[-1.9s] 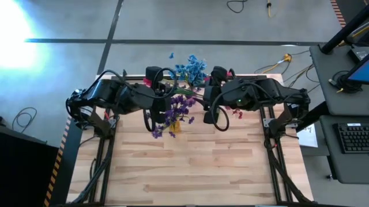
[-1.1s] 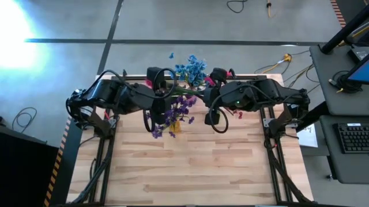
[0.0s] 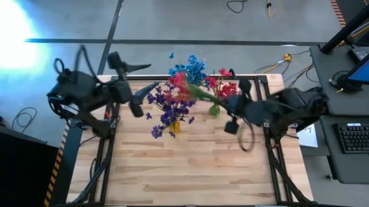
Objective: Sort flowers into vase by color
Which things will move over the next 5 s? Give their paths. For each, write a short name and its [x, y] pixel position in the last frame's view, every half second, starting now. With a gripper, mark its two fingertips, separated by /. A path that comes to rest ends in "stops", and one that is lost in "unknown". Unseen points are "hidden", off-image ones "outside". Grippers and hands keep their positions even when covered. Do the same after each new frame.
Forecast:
pink flower bunch: [196, 91] [201, 105] [207, 123] [207, 142] [198, 154] [188, 166] [185, 165] [182, 163] [179, 161] [179, 157] [185, 159]
robot's left gripper: [152, 66]/[158, 82] [161, 102]/[162, 119] [182, 127]/[183, 142] [189, 142]/[191, 159] [184, 146]/[185, 162] [191, 154]/[191, 170] [196, 151]/[197, 165] [197, 154]/[198, 162] [197, 151]/[198, 164] [197, 150]/[198, 151] [201, 149]/[201, 149]
robot's right gripper: [216, 101]/[216, 101] [220, 123]/[220, 123] [224, 133]/[224, 133] [219, 141]/[219, 141] [213, 158]/[213, 157] [204, 159]/[204, 159] [197, 160]/[197, 160] [197, 155]/[197, 155] [196, 154]/[196, 154] [194, 153]/[195, 149] [192, 157]/[195, 145]

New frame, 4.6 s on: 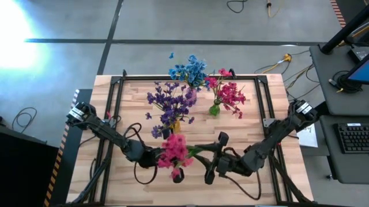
pink flower bunch: [179, 155] [187, 160] [202, 146] [218, 128] [230, 117] [238, 114] [242, 113] stops
robot's left gripper: [198, 148]/[198, 149] [201, 150]/[201, 150] [201, 149]/[201, 152] [193, 141]/[195, 150] [186, 137]/[186, 146] [194, 134]/[196, 141] [195, 141]/[198, 145] [204, 143]/[208, 146] [201, 139]/[205, 142] [201, 138]/[205, 140] [211, 139]/[216, 141]
robot's right gripper: [193, 154]/[195, 147] [192, 156]/[196, 145] [194, 150]/[194, 150] [208, 131]/[208, 130] [218, 112]/[218, 111] [225, 103]/[225, 102] [226, 108]/[226, 107] stops

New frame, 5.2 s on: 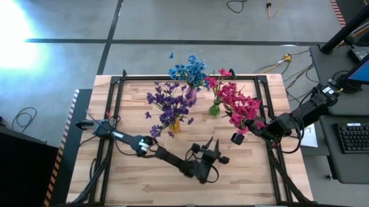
pink flower bunch: [244, 113] [243, 114] [242, 114] [241, 114] [240, 115] [240, 116] [239, 116] [239, 116] [238, 115] [234, 109] [229, 100]
robot's left gripper: [214, 137]/[218, 138] [212, 128]/[216, 129] [212, 127]/[216, 128] [212, 126]/[217, 128] [212, 125]/[217, 127] [212, 124]/[217, 126] [212, 122]/[217, 124] [212, 122]/[217, 124] [211, 122]/[218, 124] stops
robot's right gripper: [226, 110]/[226, 109] [226, 111]/[226, 110] [225, 111]/[225, 110] [224, 112]/[225, 111] [224, 112]/[225, 111] [224, 112]/[225, 111] [224, 112]/[224, 111] [224, 113]/[224, 112] [224, 113]/[224, 112] [220, 108]/[220, 107] [217, 99]/[217, 99]

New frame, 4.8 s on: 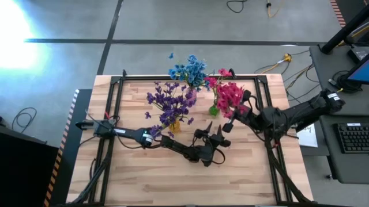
pink flower bunch: [229, 101] [228, 99] [228, 100] [228, 101] [228, 101] [228, 100] [225, 96] [221, 91] [221, 89] stops
robot's left gripper: [213, 122]/[220, 125] [217, 120]/[224, 123] [216, 112]/[222, 114] [215, 108]/[221, 110] [214, 104]/[220, 106] stops
robot's right gripper: [217, 101]/[218, 101] [216, 99]/[217, 98] [217, 102]/[218, 101] [218, 102]/[219, 101] [218, 101]/[219, 101] [218, 102]/[219, 101] [217, 95]/[218, 95] [215, 93]/[215, 93] [214, 91]/[215, 91] stops

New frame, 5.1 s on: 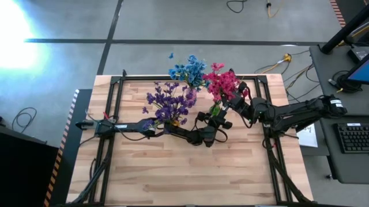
robot's left gripper: [215, 105]/[221, 107] [215, 105]/[221, 107] [215, 105]/[221, 107] [215, 105]/[221, 107] [215, 105]/[221, 107] [216, 107]/[222, 109] [215, 109]/[221, 111] [213, 110]/[220, 113] [214, 113]/[221, 116] [214, 114]/[221, 117] [215, 117]/[222, 120]

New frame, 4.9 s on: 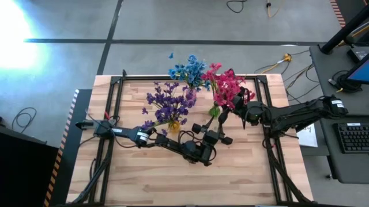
robot's left gripper: [215, 116]/[222, 118] [216, 118]/[223, 121] [217, 107]/[224, 110] [219, 113]/[226, 117] [217, 115]/[225, 119] [207, 114]/[215, 119] [177, 115]/[184, 121] [152, 123]/[157, 130] [143, 115]/[148, 121] [140, 112]/[146, 118] [136, 107]/[141, 113]

